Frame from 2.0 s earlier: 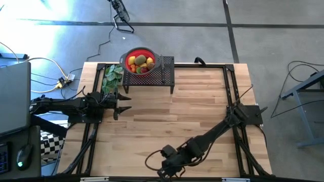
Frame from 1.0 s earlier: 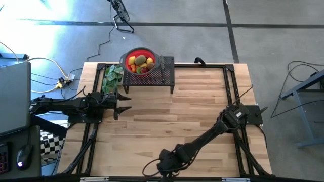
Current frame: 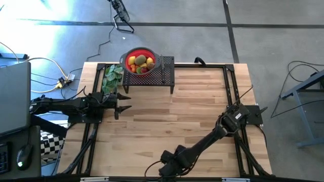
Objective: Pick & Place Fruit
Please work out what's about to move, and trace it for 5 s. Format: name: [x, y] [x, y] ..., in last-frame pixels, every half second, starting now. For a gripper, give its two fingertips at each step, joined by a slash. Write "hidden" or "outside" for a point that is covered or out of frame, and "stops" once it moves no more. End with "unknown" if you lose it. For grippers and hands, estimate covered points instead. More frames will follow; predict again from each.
robot's right gripper: [171, 170]/[175, 161] [170, 169]/[175, 160] [172, 171]/[176, 163] [171, 171]/[176, 162] [172, 171]/[176, 163] [172, 171]/[176, 163] [173, 170]/[175, 165] [173, 170]/[175, 166] [169, 165]/[172, 161] [167, 164]/[172, 157] [166, 155]/[171, 147]

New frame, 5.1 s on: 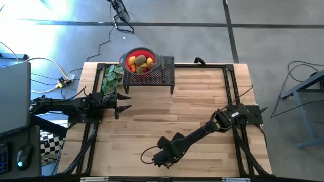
robot's right gripper: [168, 152]/[173, 145] [169, 152]/[178, 151] [163, 162]/[172, 164] [164, 166]/[173, 168] [166, 164]/[174, 166] [166, 161]/[174, 163] [168, 161]/[173, 162] [168, 160]/[172, 161] [168, 160]/[172, 161] [168, 160]/[172, 160] [166, 156]/[171, 156]

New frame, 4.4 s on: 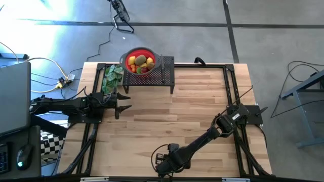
robot's right gripper: [168, 160]/[172, 161] [166, 157]/[171, 158] [165, 141]/[170, 140] [157, 114]/[162, 112] [140, 80]/[144, 78] [139, 68]/[143, 66] [138, 64]/[144, 60] [143, 70]/[146, 66] [145, 90]/[145, 90] [142, 105]/[142, 105] [163, 101]/[163, 101]

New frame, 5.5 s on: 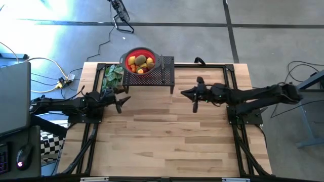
robot's right gripper: [180, 93]/[180, 93] [193, 93]/[193, 93] [203, 92]/[203, 92] [207, 93]/[207, 93] [208, 95]/[208, 95] [204, 98]/[204, 98] [203, 101]/[203, 101] stops

